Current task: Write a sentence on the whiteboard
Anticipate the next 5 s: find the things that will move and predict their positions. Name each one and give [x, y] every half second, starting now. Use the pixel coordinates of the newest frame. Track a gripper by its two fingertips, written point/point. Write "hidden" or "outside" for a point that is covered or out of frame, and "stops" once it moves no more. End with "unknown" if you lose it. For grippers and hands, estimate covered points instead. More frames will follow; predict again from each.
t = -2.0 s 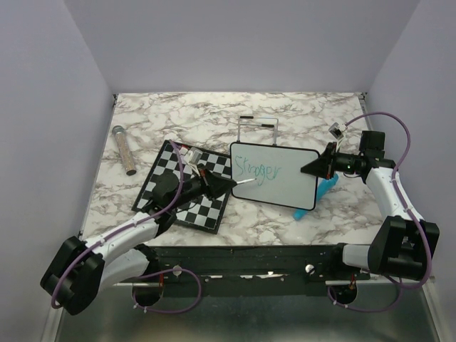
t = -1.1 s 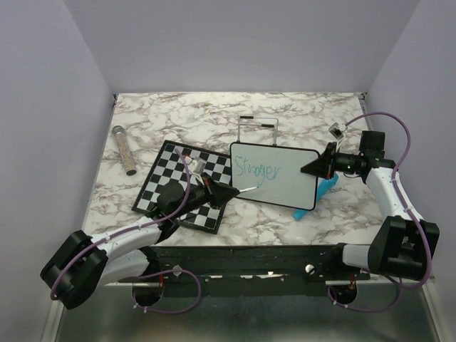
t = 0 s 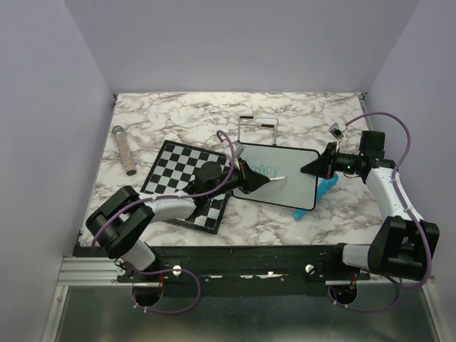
white marker pen: [272, 179] [277, 177] [276, 178] [275, 178] [274, 179] [278, 175] [281, 176] [280, 176] [276, 177] [279, 174] [281, 176]
robot's left gripper: [269, 178]/[269, 178] [274, 175]/[274, 175] [269, 172]/[269, 172] [266, 178]/[266, 178] [270, 177]/[270, 177] [275, 172]/[275, 172] [278, 173]/[278, 173] [277, 172]/[277, 172] [272, 174]/[272, 174] [273, 175]/[273, 176] [277, 170]/[277, 170]

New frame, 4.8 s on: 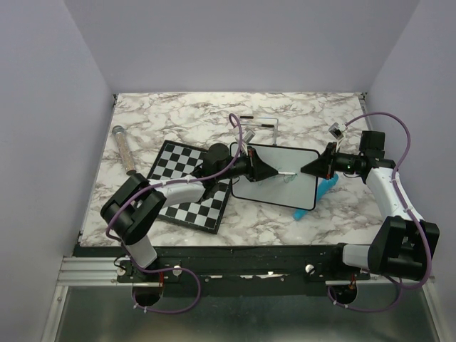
white marker pen: [281, 173] [282, 179] [284, 185] [271, 183] [259, 182] [257, 188] [259, 192] [262, 195] [263, 195] [263, 196] [271, 198]
robot's left gripper: [277, 170]/[277, 170] [276, 173]/[276, 173] [280, 182]/[280, 182] [276, 173]/[276, 173] [254, 180]/[255, 180] [252, 189]/[252, 189] [257, 193]/[257, 193] [259, 194]/[259, 194] [260, 194]/[260, 195] [260, 194]/[260, 195] [266, 197]/[267, 197]

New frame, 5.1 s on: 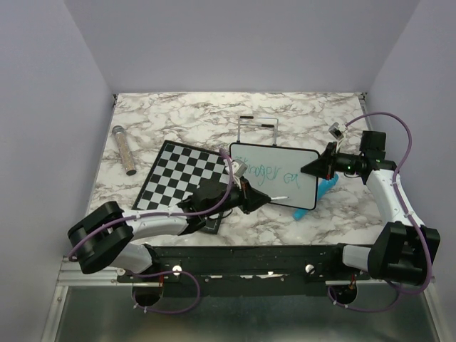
white marker pen: [274, 199] [291, 191] [290, 187] [289, 182] [286, 180] [287, 187] [289, 177] [291, 175] [293, 177] [292, 183] [291, 185]
robot's left gripper: [270, 197]/[271, 197] [289, 190]/[289, 190] [287, 183]/[287, 184] [286, 180]/[286, 180] [283, 178]/[283, 178] [284, 185]/[284, 185] [285, 177]/[286, 177] [289, 173]/[289, 173] [289, 174]/[289, 174] [287, 181]/[288, 181] [287, 183]/[287, 183]

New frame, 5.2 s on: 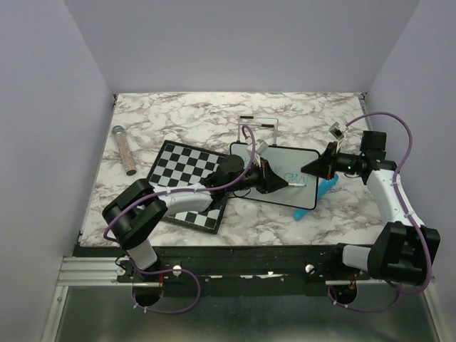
black-framed whiteboard: [274, 176] [274, 176] [274, 176] [274, 176] [274, 176] [274, 176] [281, 175] [288, 175] [286, 181] stops
white marker pen: [291, 185] [292, 180] [295, 179] [296, 182] [291, 183] [278, 180] [257, 186] [237, 194] stops
robot's left gripper: [287, 181]/[287, 181] [288, 177]/[288, 178] [291, 176]/[291, 176] [292, 179]/[292, 179] [291, 184]/[292, 184] [281, 177]/[281, 178] [239, 184]/[239, 185] [234, 192]/[235, 193] stops
robot's right gripper: [302, 168]/[302, 168] [302, 168]/[302, 168] [302, 168]/[302, 168] [302, 168]/[302, 168] [302, 168]/[302, 168] [302, 168]/[302, 168] [307, 166]/[307, 166] [316, 167]/[316, 167] [314, 172]/[314, 172] stops

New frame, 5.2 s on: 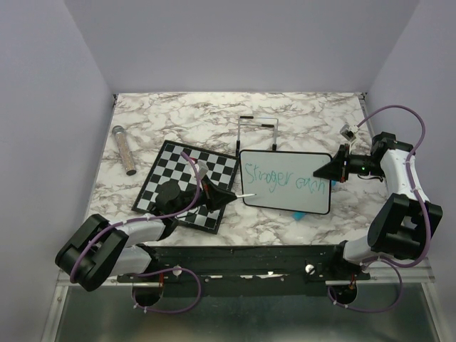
white marker pen: [240, 196] [240, 196] [241, 198] [242, 193] [243, 187] [245, 188] [244, 192] [244, 202] [245, 196] [245, 194] [241, 196]
robot's left gripper: [237, 194]/[237, 195] [237, 194]/[237, 195] [238, 195]/[238, 195] [238, 198]/[238, 198] [240, 186]/[240, 186] [242, 185]/[242, 185] [241, 190]/[241, 190] [242, 199]/[242, 199] [243, 191]/[243, 191] [241, 190]/[241, 190] [238, 193]/[238, 193]

